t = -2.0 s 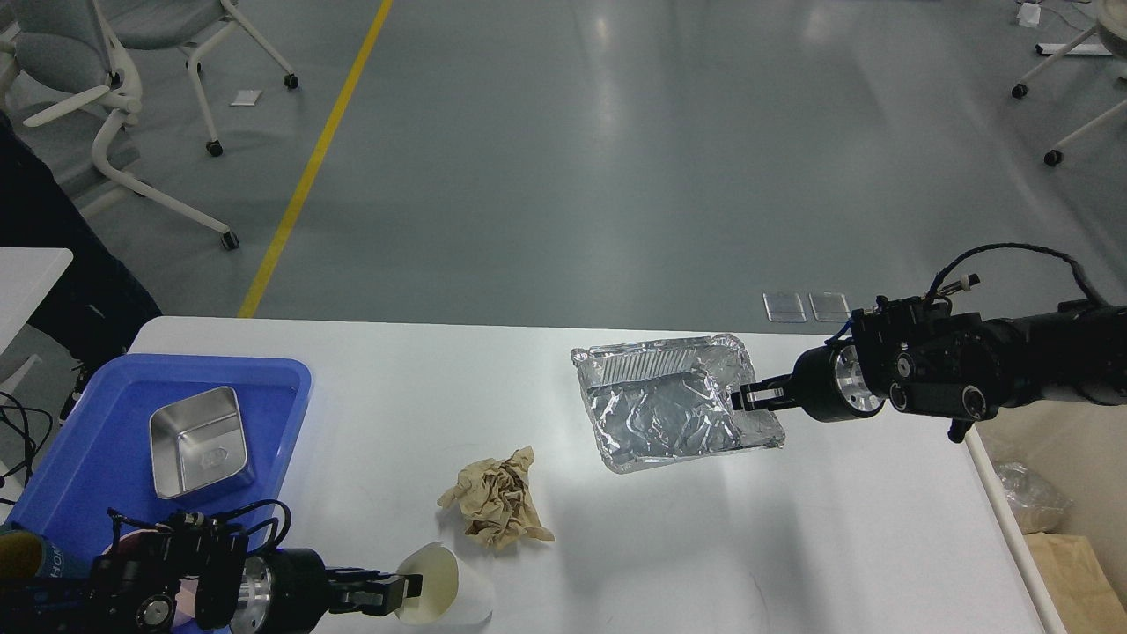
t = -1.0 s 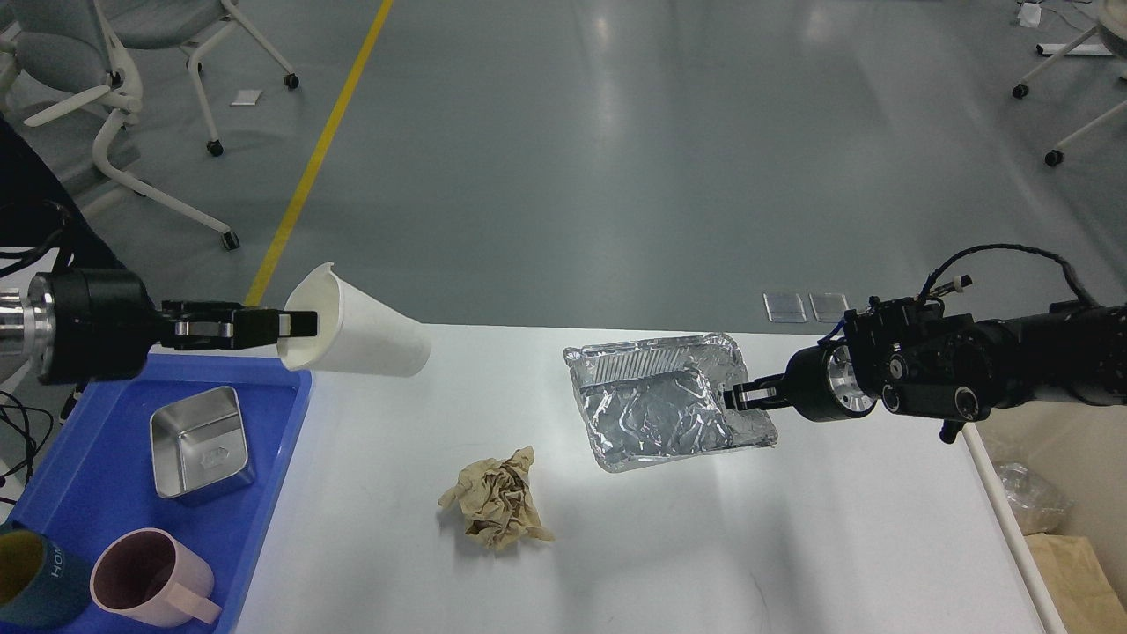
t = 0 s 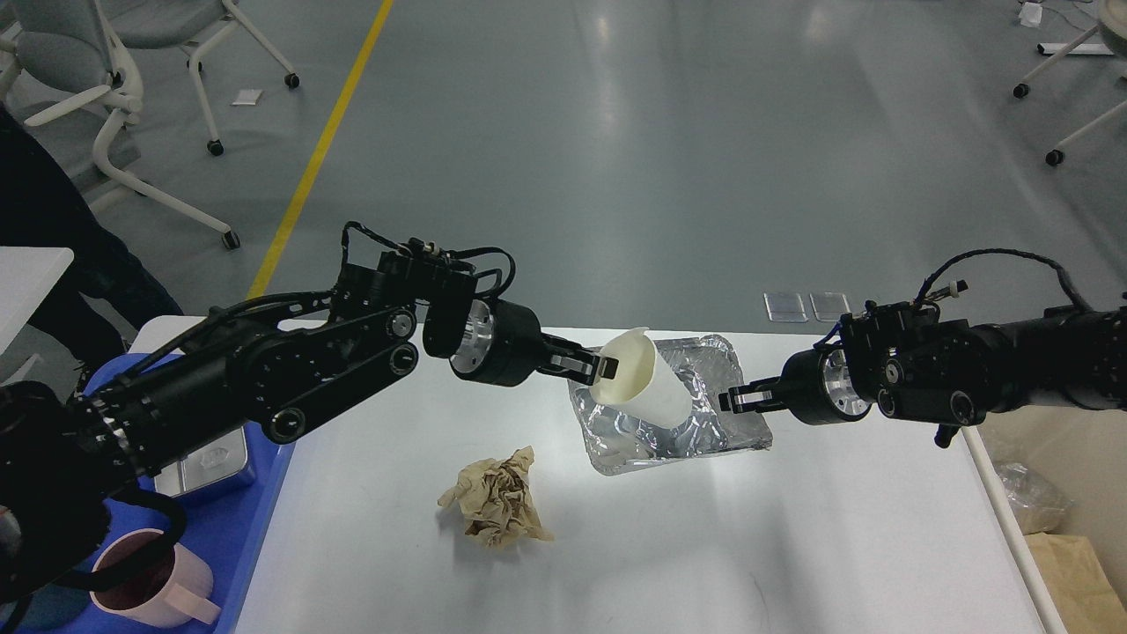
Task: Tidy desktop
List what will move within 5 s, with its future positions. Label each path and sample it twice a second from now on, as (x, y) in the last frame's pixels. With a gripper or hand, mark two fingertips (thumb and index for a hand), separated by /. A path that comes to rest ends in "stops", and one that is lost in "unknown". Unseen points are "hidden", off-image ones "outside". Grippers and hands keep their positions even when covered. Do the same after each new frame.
white paper cup: (643, 382) (692, 372) (702, 378) (711, 384) (711, 386) (713, 384) (717, 389) stops
aluminum foil tray: (667, 405) (666, 409) (666, 412) (674, 416) (671, 419) (671, 419) (673, 423) stops
crumpled brown paper: (497, 500) (497, 500) (497, 500) (497, 500) (497, 500) (497, 500) (497, 500) (497, 500) (502, 501) (534, 511) (540, 491)
hand on the left: outside outside outside outside outside outside outside outside outside (33, 171)/(33, 183) (248, 166)/(251, 180)
hand on the right: outside outside outside outside outside outside outside outside outside (240, 62)/(251, 76) (317, 86)/(325, 95)
robot's left gripper: (616, 362)/(614, 362) (685, 342)/(643, 333) (683, 293)/(629, 295) (534, 209)/(485, 226) (298, 350)/(243, 362) (210, 414)/(149, 431) (342, 431)/(289, 447) (441, 471)/(390, 479) (486, 467)/(437, 475) (511, 504)/(510, 504) (514, 490)/(514, 490)
robot's right gripper: (718, 401)/(718, 401) (717, 404)/(717, 404) (720, 407)/(720, 407) (731, 415)/(731, 415) (728, 417)/(728, 417) (728, 416)/(728, 416) (730, 420)/(730, 420) stops

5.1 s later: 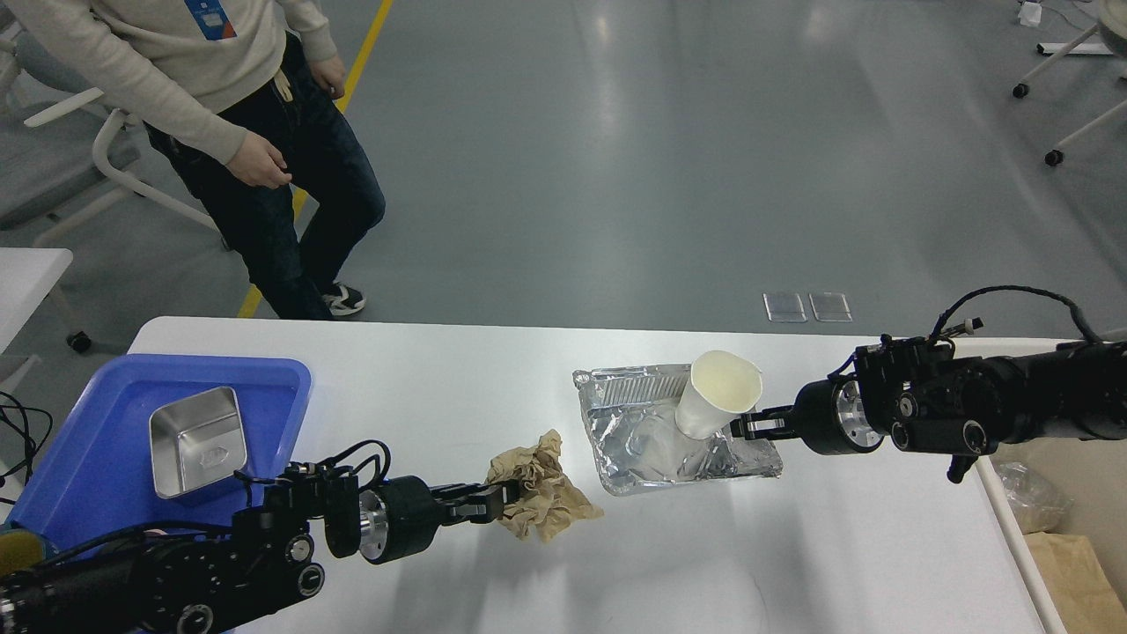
white paper cup: (718, 394) (713, 400) (710, 397) (707, 395) (702, 394) (700, 392) (692, 401) (669, 447) (760, 422) (978, 398) (1037, 492)
aluminum foil tray: (674, 428) (669, 431) (666, 430) (663, 428) (660, 428) (659, 427) (658, 427) (667, 427) (766, 404) (994, 392) (1028, 485)
crumpled brown paper: (541, 488) (415, 462) (408, 396) (402, 329) (507, 343) (566, 375) (612, 402) (614, 431) (713, 390) (940, 351) (997, 453)
hand on the left: (285, 166)/(289, 180) (231, 194)/(226, 208) (353, 189)/(346, 201) (477, 184)/(468, 193) (512, 176)/(504, 185) (558, 149)/(550, 161) (588, 135)/(580, 149) (577, 167)/(571, 180) (564, 174)/(558, 186) stops
hand on the right: (331, 90)/(338, 99) (436, 106)/(445, 114) (505, 98)/(510, 107) (574, 89)/(576, 100) (638, 106)/(643, 116) (693, 125)/(697, 136) (734, 139)/(738, 152) (738, 143)/(745, 156) (732, 154)/(738, 166) (734, 155)/(741, 167) (755, 153)/(761, 164)
robot's left gripper: (514, 485)/(514, 485) (376, 457)/(376, 457) (215, 446)/(214, 446) (334, 325)/(333, 325) (518, 343)/(515, 342) (560, 395)/(555, 394) (614, 371)/(562, 357) (572, 306)/(525, 318) (377, 194)/(360, 244) (253, 199)/(286, 263) (241, 231)/(288, 288)
robot's right gripper: (729, 427)/(729, 427) (725, 433)/(725, 433) (726, 431)/(726, 431) (720, 428)/(720, 428) (715, 429)/(715, 429) (710, 425)/(710, 425) (710, 425)/(710, 425) (731, 418)/(731, 418) (829, 416)/(829, 416) (1063, 433)/(1063, 433) outside

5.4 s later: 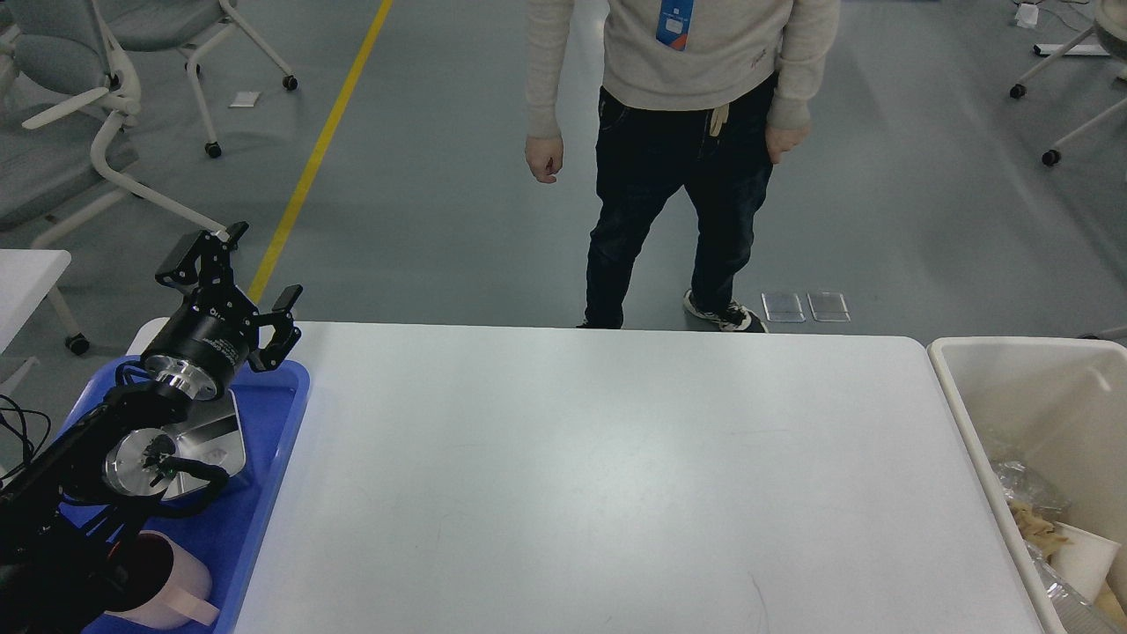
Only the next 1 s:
hand on the left: (558, 169)/(553, 181) (736, 159)/(724, 173) (786, 187)/(776, 193)
hand on the right: (770, 151)/(775, 162) (897, 138)/(906, 148) (962, 142)/(966, 150)
robot's left gripper: (249, 227)/(297, 284) (243, 238)/(290, 296) (238, 252)/(285, 308)
robot's right gripper: outside (943, 232)/(927, 295) (868, 161)/(797, 201)

